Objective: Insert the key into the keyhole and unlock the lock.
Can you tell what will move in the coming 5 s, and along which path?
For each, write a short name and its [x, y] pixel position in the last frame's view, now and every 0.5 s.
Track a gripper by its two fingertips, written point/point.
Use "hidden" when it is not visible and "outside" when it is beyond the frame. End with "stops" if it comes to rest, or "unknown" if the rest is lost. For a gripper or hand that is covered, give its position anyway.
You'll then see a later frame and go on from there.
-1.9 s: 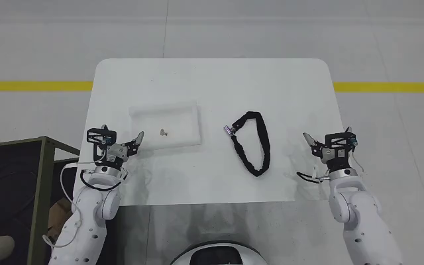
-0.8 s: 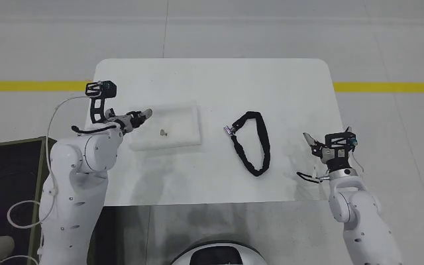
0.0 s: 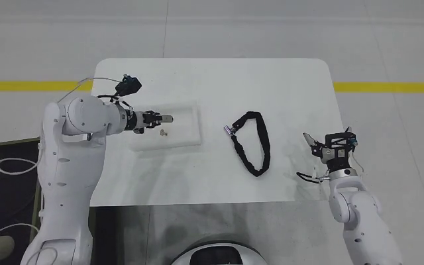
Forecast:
small metal key: [164, 132] [164, 132] [164, 132] [164, 133] [161, 130] [155, 122] [156, 111] [163, 107] [168, 105] stops
white foam block: [165, 126] [165, 126] [165, 126] [165, 126] [160, 124] [153, 120] stops
left gripper: [153, 115]/[173, 119] [160, 131]/[169, 133] [161, 130]/[167, 133] [162, 131]/[166, 133] [160, 129]/[162, 130] [154, 121]/[156, 122] [155, 110]/[157, 111] [162, 108]/[163, 107] [167, 107]/[168, 105] stops
right gripper: [303, 132]/[350, 127] [303, 132]/[350, 127] [303, 132]/[350, 127] [303, 132]/[350, 127] [303, 132]/[350, 127] [303, 132]/[350, 127] [303, 132]/[350, 127] [303, 132]/[350, 127] [295, 132]/[341, 124] [247, 149]/[271, 125] [223, 154]/[239, 128]

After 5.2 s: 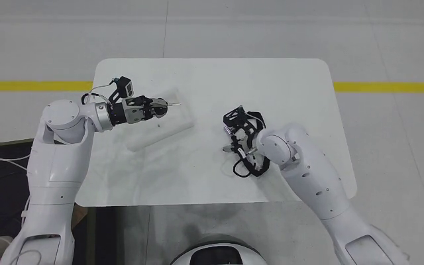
small metal key: [168, 105] [168, 105] [168, 105] [168, 105] [168, 105] [168, 105] [168, 105] [168, 105] [171, 106] [183, 115] [191, 121]
black chain lock with silver cylinder: [250, 142] [250, 142] [250, 139] [250, 138] [224, 140] [240, 130] [238, 152] [241, 139] [241, 130] [231, 136] [225, 141]
left gripper: [167, 107]/[168, 105] [167, 107]/[168, 105] [167, 107]/[168, 105] [167, 107]/[168, 105] [167, 107]/[168, 105] [167, 107]/[168, 105] [167, 107]/[168, 105] [167, 107]/[168, 105] [169, 108]/[170, 106] [181, 117]/[181, 115] [188, 122]/[189, 120]
right gripper: [222, 149]/[240, 126] [231, 135]/[238, 124] [234, 128]/[237, 123] [235, 125]/[237, 120] [229, 121]/[229, 119] [235, 119]/[234, 115] [234, 133]/[237, 129] [241, 120]/[243, 117] [244, 112]/[245, 109] [232, 121]/[234, 118] [224, 127]/[226, 123]

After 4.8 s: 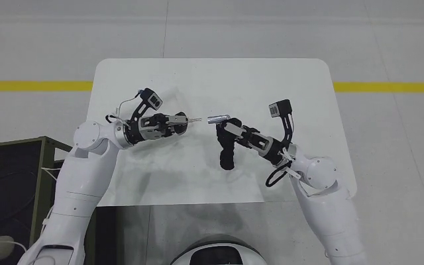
small metal key: [190, 121] [192, 122] [194, 123] [195, 122] [192, 125] [194, 133] [193, 131] [193, 131] [195, 133] [198, 137] [200, 138]
black chain lock with silver cylinder: [226, 140] [224, 141] [222, 141] [223, 140] [227, 140] [226, 144] [224, 145] [221, 147] [218, 149] stops
left gripper: [187, 122]/[188, 120] [189, 123]/[190, 121] [191, 124]/[191, 122] [191, 124]/[192, 122] [189, 127]/[190, 125] [191, 134]/[191, 133] [189, 132]/[190, 131] [190, 133]/[190, 131] [191, 134]/[192, 133] [195, 137]/[195, 138] [197, 139]/[198, 142]
right gripper: [225, 127]/[227, 123] [224, 127]/[226, 124] [223, 127]/[225, 124] [222, 129]/[225, 125] [227, 127]/[229, 123] [225, 132]/[228, 128] [223, 133]/[226, 129] [221, 134]/[224, 130] [218, 136]/[221, 132] stops

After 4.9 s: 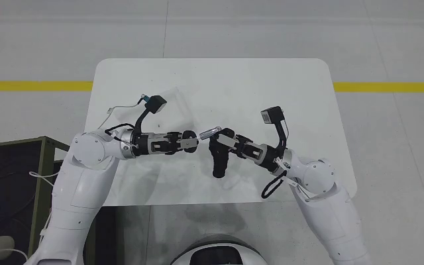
small metal key: [199, 138] [200, 137] [201, 136] [201, 136] [201, 136] [202, 132] [200, 132] [199, 132] [207, 131] [218, 130] [230, 128]
black chain lock with silver cylinder: [219, 150] [220, 150] [221, 150] [221, 149] [221, 149] [225, 146] [224, 145] [223, 146] [225, 147] [228, 148] [231, 149]
left gripper: [197, 139]/[198, 142] [199, 137]/[200, 141] [201, 136]/[202, 140] [200, 136]/[201, 139] [200, 135]/[200, 137] [190, 125]/[198, 144] [187, 118]/[201, 151] [194, 124]/[200, 140] [192, 124]/[198, 134] [182, 115]/[198, 137] [172, 106]/[197, 140]
right gripper: [217, 137]/[220, 133] [219, 136]/[221, 132] [220, 136]/[223, 132] [220, 136]/[223, 132] [220, 135]/[223, 131] [224, 132]/[227, 128] [224, 131]/[226, 127] [222, 132]/[225, 129] [226, 131]/[229, 128] [234, 127]/[236, 127] [242, 124]/[244, 126]

